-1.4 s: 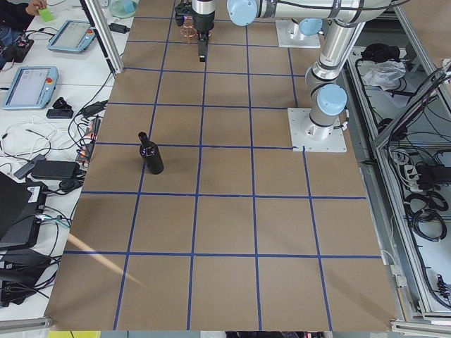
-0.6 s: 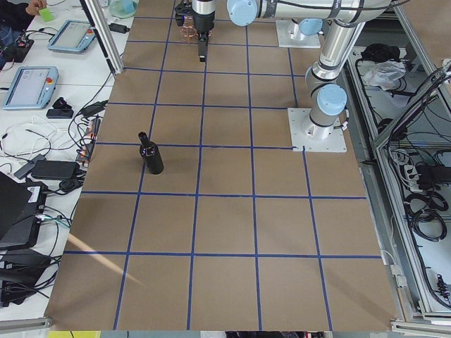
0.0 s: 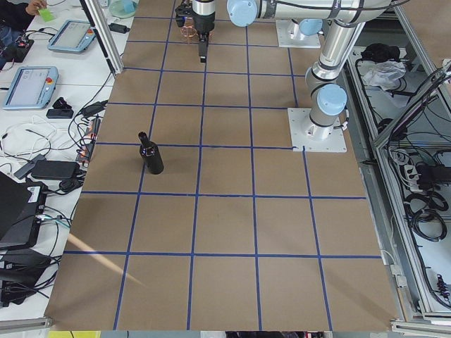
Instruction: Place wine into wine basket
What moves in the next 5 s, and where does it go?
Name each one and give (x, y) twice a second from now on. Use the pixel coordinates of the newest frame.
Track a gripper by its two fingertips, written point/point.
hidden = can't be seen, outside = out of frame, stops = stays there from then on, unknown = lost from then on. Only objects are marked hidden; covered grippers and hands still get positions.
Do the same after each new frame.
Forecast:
robot's left gripper: (204, 63)/(206, 48) (204, 65)/(206, 50) (201, 80)/(202, 67) (181, 106)/(183, 90) (153, 121)/(158, 104) (144, 139)/(149, 121) (140, 146)/(145, 128) (142, 147)/(145, 134) (142, 148)/(145, 135) (145, 146)/(146, 139) (146, 142)/(147, 135)

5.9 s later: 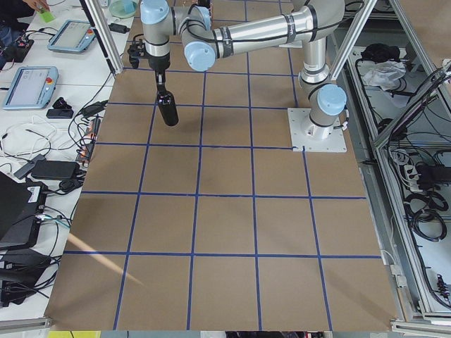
dark wine bottle: (166, 105) (179, 94) (192, 83) (204, 72) (208, 71) (211, 72) stops
robot's left gripper: (162, 94)/(162, 88) (183, 68)/(182, 63) (200, 57)/(200, 53) (205, 57)/(204, 53) (207, 60)/(206, 55) (210, 58)/(210, 54) (210, 58)/(210, 52) (210, 54)/(209, 42) (197, 49)/(194, 34) (187, 74)/(184, 58) (189, 87)/(186, 72)
robot's right gripper: outside outside outside outside outside outside outside outside outside outside (227, 0)/outside

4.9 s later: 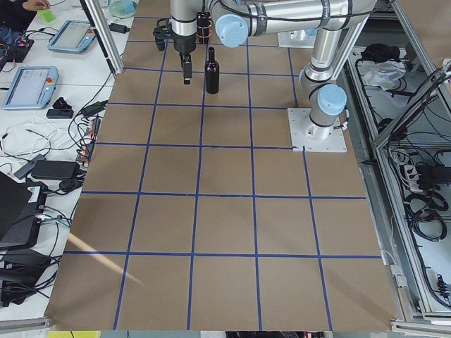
dark wine bottle: (212, 73) (212, 73) (212, 73) (212, 73) (212, 73) (212, 73) (212, 73) (212, 66) (213, 52) (215, 35) (220, 12)
robot's left gripper: (188, 85)/(185, 70) (192, 94)/(189, 80) (193, 100)/(190, 86) (194, 101)/(191, 86) (194, 102)/(191, 87) (194, 102)/(191, 87) (194, 102)/(191, 87) (195, 102)/(191, 87) (195, 98)/(192, 83) (193, 80)/(191, 64) (200, 65)/(200, 49)
robot's right gripper: outside (223, 27)/(224, 16) (215, 45)/(218, 34) (212, 53)/(215, 42) (207, 58)/(211, 47) (208, 61)/(212, 50) (209, 62)/(213, 54) (212, 61)/(214, 57) (213, 46)/(214, 42) (214, 15)/(215, 12) outside

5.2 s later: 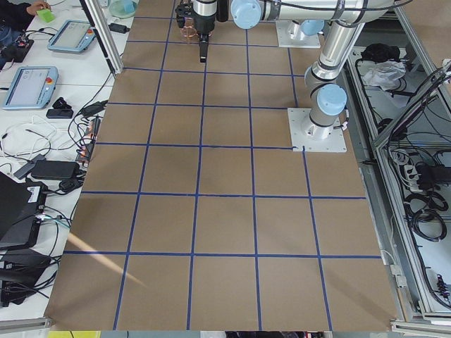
robot's left gripper: (204, 62)/(204, 47) (212, 64)/(212, 50) stops

